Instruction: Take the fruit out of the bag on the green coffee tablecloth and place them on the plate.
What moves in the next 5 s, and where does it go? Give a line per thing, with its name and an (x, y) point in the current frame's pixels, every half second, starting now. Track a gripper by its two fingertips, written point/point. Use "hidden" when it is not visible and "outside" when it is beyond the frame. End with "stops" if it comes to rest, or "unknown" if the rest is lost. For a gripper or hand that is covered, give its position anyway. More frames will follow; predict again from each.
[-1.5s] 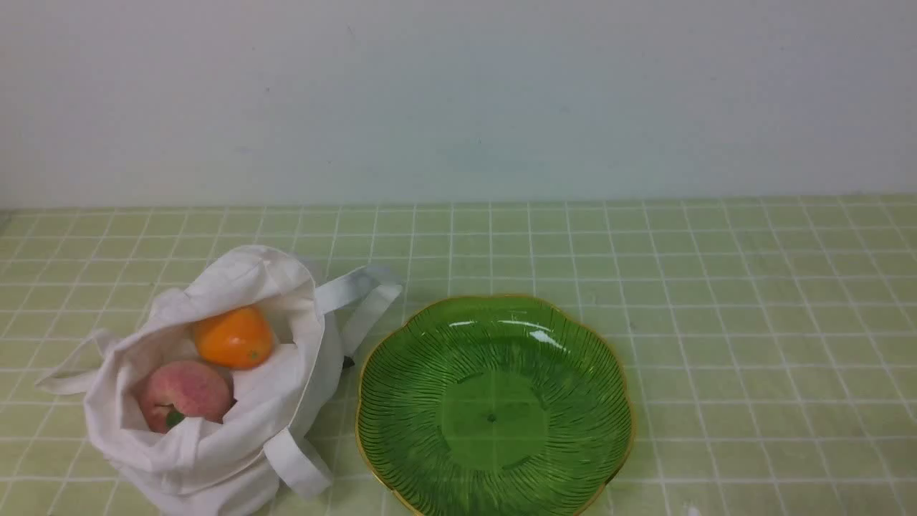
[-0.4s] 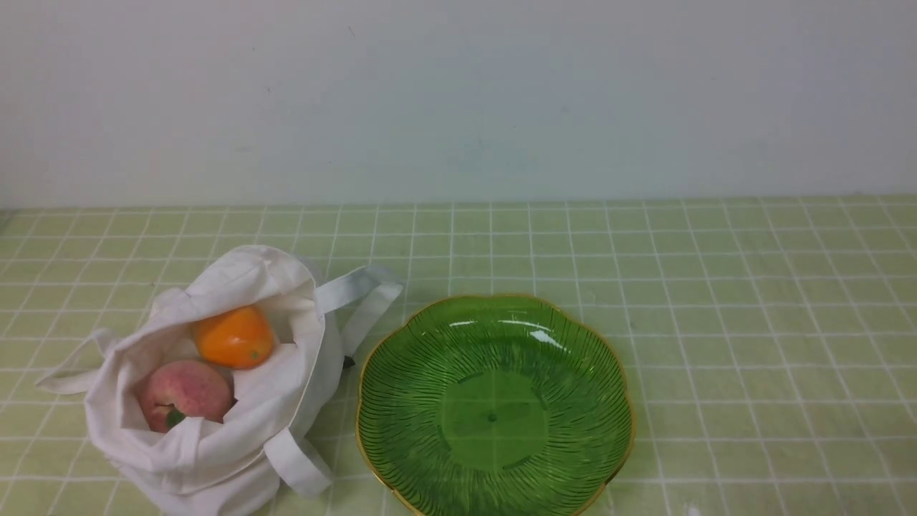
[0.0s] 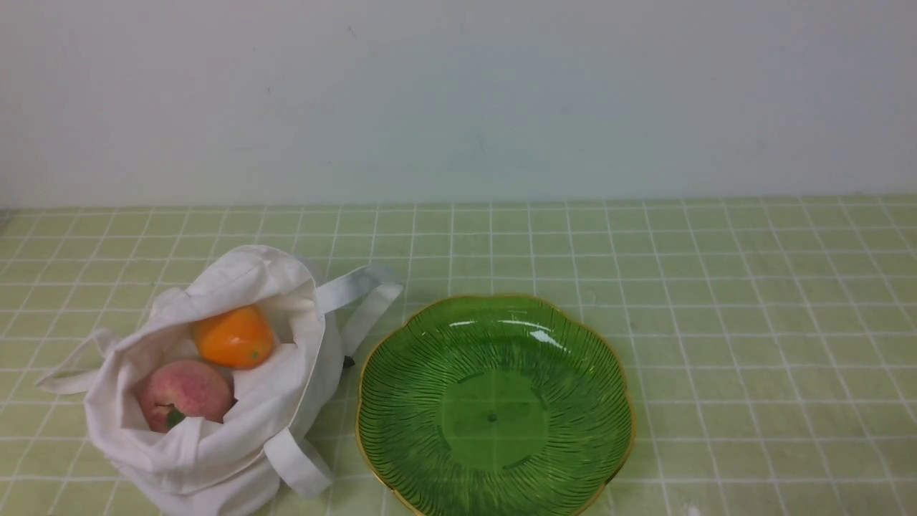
orange mango: (234, 331) (234, 331) (234, 331) (234, 331) (234, 331) (234, 331) (234, 331) (236, 331) (230, 339) (205, 363) (259, 367)
white cloth bag: (215, 383) (215, 383) (215, 383) (215, 383) (215, 383) (215, 383) (215, 383) (213, 382) (207, 382) stops
pink peach: (186, 398) (186, 398) (186, 398) (186, 398) (186, 398) (186, 397) (186, 396) (185, 396) (179, 400) (170, 416) (172, 410)
robot's left gripper: outside outside (118, 484)/(118, 484) (138, 393)/(138, 393) (201, 358)/(221, 358) (203, 353)/(269, 357) (202, 338)/(272, 329) (215, 350)/(277, 330) (204, 355)/(260, 340) (176, 376)/(240, 367) (215, 378)/(276, 381)

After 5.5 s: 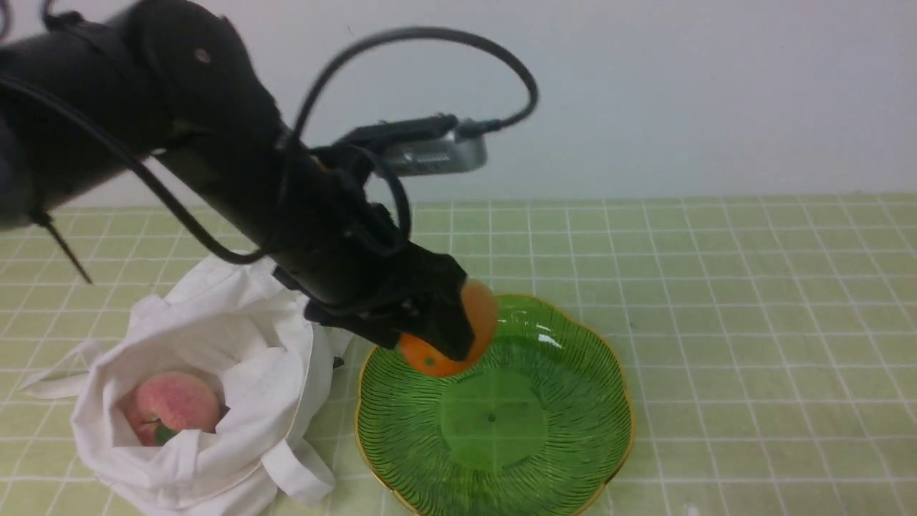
orange mango: (447, 328) (477, 371) (475, 403) stops
robot's left gripper: (394, 336)/(451, 343) (442, 366)/(492, 381) (433, 355)/(487, 374) (360, 259)/(361, 259) (117, 355)/(117, 355) (146, 456)/(146, 456) (148, 460)/(148, 460) (101, 501)/(101, 501) outside outside outside

